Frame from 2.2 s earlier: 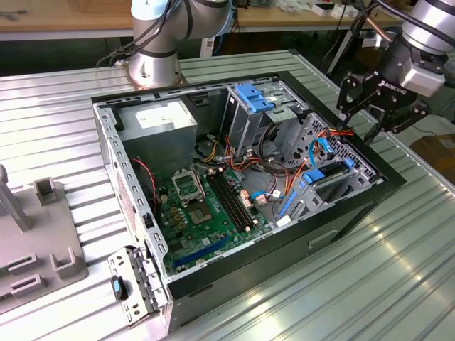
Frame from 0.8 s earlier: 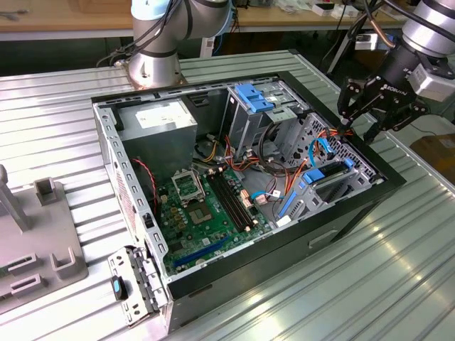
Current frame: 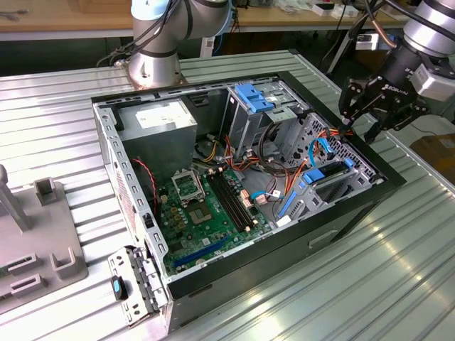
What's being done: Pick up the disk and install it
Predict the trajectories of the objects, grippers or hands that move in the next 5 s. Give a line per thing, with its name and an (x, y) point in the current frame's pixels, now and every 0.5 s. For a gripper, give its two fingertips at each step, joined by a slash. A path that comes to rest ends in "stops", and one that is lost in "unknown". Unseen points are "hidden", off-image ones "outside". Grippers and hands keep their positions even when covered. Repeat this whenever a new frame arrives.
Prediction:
gripper: (345, 132)/(369, 138) (344, 132)/(368, 138) (344, 132)/(368, 138) (344, 132)/(368, 138) (348, 134)/(364, 138) (348, 134)/(364, 138) (348, 134)/(365, 138) (351, 135)/(361, 137) stops

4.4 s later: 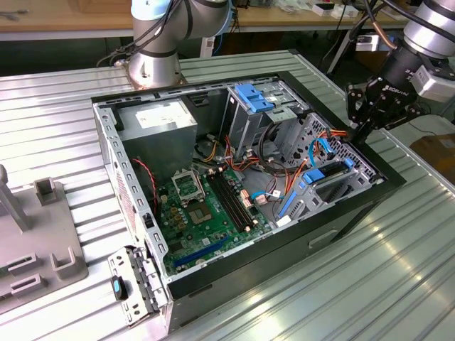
gripper: (352, 135)/(361, 137) (355, 136)/(358, 137) (357, 133)/(360, 134) (358, 132)/(361, 133) (358, 132)/(361, 132) (358, 132)/(361, 132) (357, 132)/(360, 133) (349, 134)/(353, 135) stops

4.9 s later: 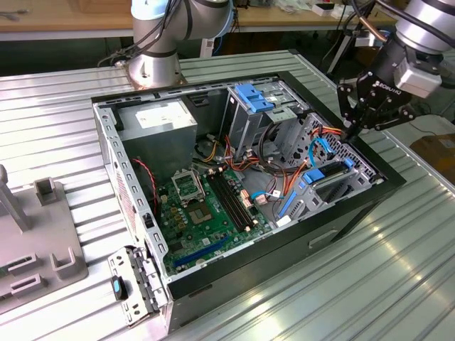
black SATA power connector with orange wires: (346, 134) (345, 134) (345, 135) (345, 135) (345, 136) (344, 141) (341, 146) (338, 151) (337, 153) stops
gripper: (347, 136)/(351, 137) (348, 135)/(351, 137) (348, 135)/(351, 137) (348, 135)/(351, 138) (348, 139)/(351, 141) (347, 145)/(350, 147) (344, 150)/(347, 152) (340, 154)/(343, 156) (339, 154)/(343, 156) (338, 155)/(341, 158) (336, 157)/(339, 160)

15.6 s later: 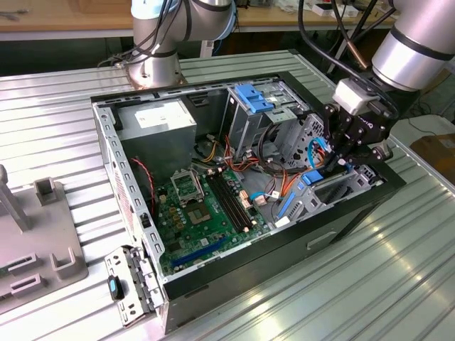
gripper: (328, 164)/(331, 167) (327, 162)/(332, 168) (329, 158)/(335, 164) (330, 154)/(335, 160) (332, 153)/(337, 159) (331, 154)/(336, 160) (332, 153)/(337, 159) (336, 146)/(342, 152) (337, 146)/(342, 152) (339, 141)/(345, 148) (334, 143)/(339, 149)

